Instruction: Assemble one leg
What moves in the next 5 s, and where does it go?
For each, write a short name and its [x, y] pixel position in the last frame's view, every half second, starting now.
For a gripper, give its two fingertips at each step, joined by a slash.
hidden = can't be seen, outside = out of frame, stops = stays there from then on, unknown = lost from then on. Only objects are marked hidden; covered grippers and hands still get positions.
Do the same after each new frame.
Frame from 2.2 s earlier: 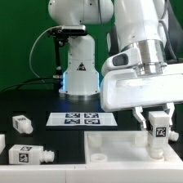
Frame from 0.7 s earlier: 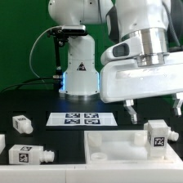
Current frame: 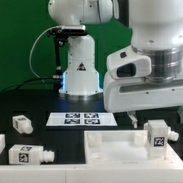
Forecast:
white table leg with tags: [157, 141] [158, 141] [159, 138] [161, 138] [162, 139] [162, 139] [160, 140] [159, 140] [158, 141] stops
gripper: [141, 126]/[174, 122] [147, 126]/[175, 126] [160, 123]/[173, 127] [169, 126]/[178, 130] [159, 126]/outside [153, 130]/outside [147, 133]/[176, 129] [152, 132]/[169, 132] [154, 130]/[166, 134] [153, 129]/[173, 133] [146, 130]/[181, 129]

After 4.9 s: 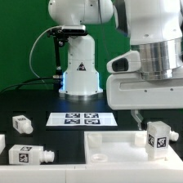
gripper: [147, 129]/[181, 129] [141, 136]/[173, 131] [149, 134]/[165, 133] [149, 133]/[163, 135] [150, 132]/[162, 136] [141, 132]/[174, 134] [147, 137]/[179, 134] [152, 136]/[168, 135] [152, 136]/[167, 138] [156, 135]/[165, 139] [144, 133]/[177, 138]

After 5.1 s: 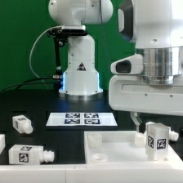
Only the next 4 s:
white table leg with tags: [157, 143] [157, 143] [158, 143] [158, 142] [157, 143] [157, 143] [157, 143] [157, 143] [151, 143]
white square tabletop: [127, 148] [127, 148] [127, 148] [127, 148] [127, 148] [127, 148] [127, 148] [127, 148] [120, 147]
gripper: [146, 132]/[180, 136] [145, 137]/[178, 134] [152, 137]/[168, 137] [152, 135]/[165, 138] [155, 134]/[163, 139] [145, 135]/[177, 139] [142, 137]/[176, 137] [148, 138]/[168, 137] [150, 137]/[165, 139]

